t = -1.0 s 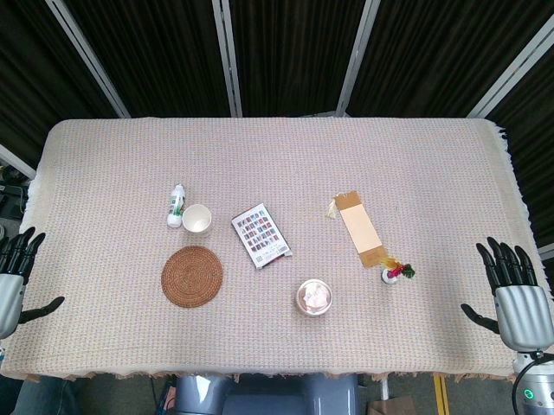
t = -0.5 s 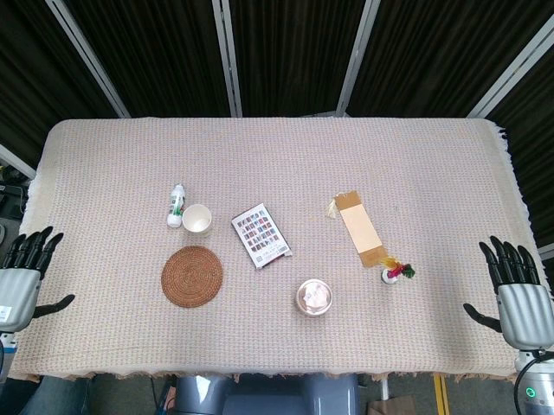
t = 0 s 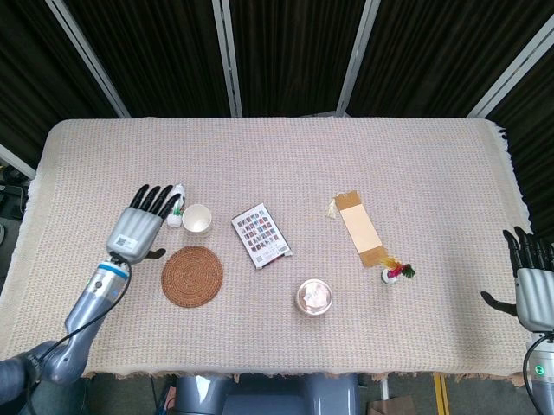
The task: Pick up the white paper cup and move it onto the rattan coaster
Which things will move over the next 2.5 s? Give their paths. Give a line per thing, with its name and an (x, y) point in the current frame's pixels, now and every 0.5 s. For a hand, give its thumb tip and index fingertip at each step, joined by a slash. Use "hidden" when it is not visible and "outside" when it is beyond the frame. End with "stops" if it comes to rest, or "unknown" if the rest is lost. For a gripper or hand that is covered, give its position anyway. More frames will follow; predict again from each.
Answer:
white paper cup: (197, 220) (197, 221) (198, 223) (198, 228) (188, 257) (186, 265)
left hand: (164, 251)/(180, 195) (190, 242)/(205, 194) (197, 236)/(205, 207) (196, 241)/(204, 213) (183, 270)/(194, 242) (182, 279)/(193, 250)
right hand: (481, 292)/(505, 230) (493, 287)/(520, 225) (497, 284)/(527, 225) stops

